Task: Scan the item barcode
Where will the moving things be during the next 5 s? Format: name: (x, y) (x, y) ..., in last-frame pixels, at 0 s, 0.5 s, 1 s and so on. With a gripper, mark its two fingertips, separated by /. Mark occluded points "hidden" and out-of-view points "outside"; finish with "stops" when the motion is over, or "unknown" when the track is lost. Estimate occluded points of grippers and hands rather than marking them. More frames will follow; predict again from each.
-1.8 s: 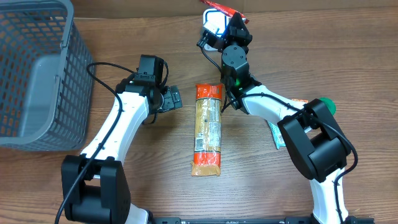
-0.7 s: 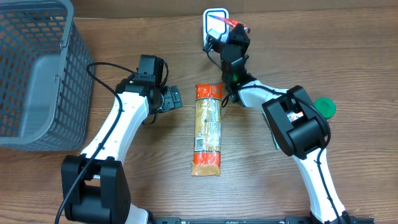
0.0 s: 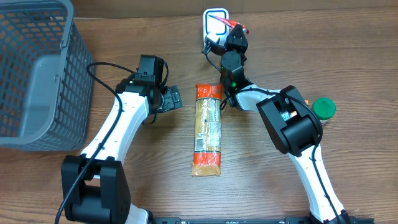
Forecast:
red stick sachet: (228, 23) (246, 4) (264, 9) (260, 28) (272, 45) (280, 54) (287, 51) (277, 61) (268, 83) (275, 100) (303, 105)
robot's right gripper: (240, 26)/(240, 26) (254, 11)/(254, 11) (263, 25)/(263, 25) (254, 43)/(254, 43) (290, 60)/(290, 60) (284, 71)/(284, 71) (297, 65)/(297, 65) (287, 75)/(287, 75) (278, 95)/(278, 95) (283, 115)/(283, 115) (301, 122)/(301, 122)

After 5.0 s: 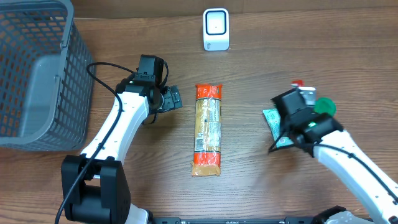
red stick sachet: (303, 105) hidden hidden hidden hidden hidden (310, 132) stops
spaghetti pack with orange ends: (208, 129) (208, 129) (208, 129) (208, 130) (209, 130) (210, 130) (210, 131) (211, 131) (215, 131) (218, 130) (219, 129)
robot's left gripper: (147, 110)/(174, 102) (147, 110)/(174, 102) (147, 110)/(174, 102) (147, 110)/(174, 102) (147, 110)/(174, 102) (147, 110)/(174, 102) (147, 110)/(174, 102) (147, 110)/(174, 102) (147, 110)/(174, 102) (147, 104)/(175, 96) (184, 95)/(208, 102)
robot's right gripper: (301, 122)/(301, 122) (291, 124)/(304, 126) (261, 119)/(285, 122) (218, 122)/(241, 126) (206, 133)/(229, 135) (212, 138)/(241, 136) (215, 136)/(243, 133) (213, 149)/(241, 145) (228, 152)/(256, 145) (236, 138)/(265, 131) (302, 104)/(337, 114)

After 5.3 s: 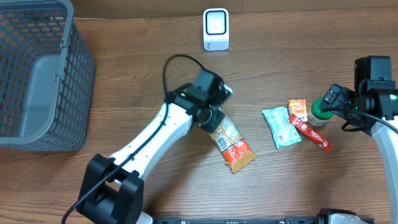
spaghetti pack with orange ends: (219, 128) (219, 128) (220, 127) (225, 118) (228, 113) (228, 113) (228, 113) (228, 113) (228, 112) (226, 104) (222, 92)
teal packet: (282, 127) (282, 127) (282, 127) (285, 120) (287, 116) stops
small orange packet: (298, 111) (298, 111) (298, 111) (302, 107) (305, 105) stops
robot's left gripper: (207, 116)/(216, 122) (216, 148)/(216, 148) (222, 158)/(222, 159) (245, 135)/(246, 136) (247, 106)/(255, 120) (210, 70)/(218, 98) (215, 76)/(218, 104) (222, 91)/(222, 117) (225, 104)/(224, 119) (225, 107)/(225, 108) (218, 92)/(219, 94)

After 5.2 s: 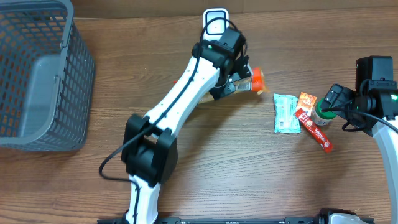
spaghetti pack with orange ends: (220, 86) (219, 68) (214, 37) (204, 13) (200, 6) (201, 6) (200, 7) (199, 7) (198, 6) (201, 10) (227, 56)
robot's left gripper: (219, 87)/(220, 88) (217, 69)/(218, 71) (212, 30)/(213, 32) outside/(188, 1) outside/(197, 1) outside/(194, 1) outside (193, 6)/(193, 8) (186, 8)/(186, 9) (189, 6)/(190, 8) (228, 69)/(230, 70)

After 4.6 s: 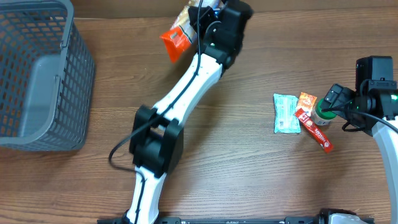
spaghetti pack with orange ends: (203, 11) (234, 68) (257, 110) (264, 124) stops
robot's left gripper: (193, 11)/(194, 13) (234, 80)/(236, 81) (258, 120)/(267, 122) (253, 120)/(275, 125) (216, 93)/(241, 95) (176, 95)/(202, 95) (141, 92)/(169, 88) (137, 91)/(164, 86) (131, 93)/(160, 83) (131, 88)/(161, 78) (131, 88)/(161, 78)
robot's right gripper: (329, 103)/(362, 120) (329, 103)/(362, 120) (329, 103)/(362, 120) (329, 103)/(362, 120) (329, 103)/(362, 120) (329, 103)/(362, 120) (329, 103)/(362, 120) (329, 103)/(362, 120) (334, 100)/(368, 119) (344, 101)/(380, 121) (354, 128)/(393, 142)

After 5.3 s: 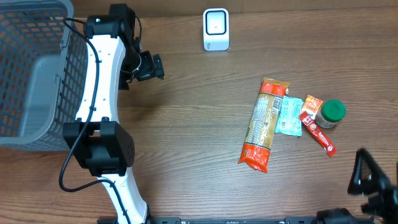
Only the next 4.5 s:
robot's left gripper: (131, 88)/(161, 78) (131, 88)/(161, 78) (131, 88)/(161, 78) (131, 88)/(161, 78) (131, 88)/(161, 78) (131, 88)/(161, 78) (131, 88)/(161, 78) (121, 80)/(153, 69) (68, 122)/(116, 112) (73, 167)/(120, 159)
robot's right gripper: (360, 151)/outside (350, 134)/(387, 132) (313, 121)/(348, 115) (300, 127)/(331, 124) stops

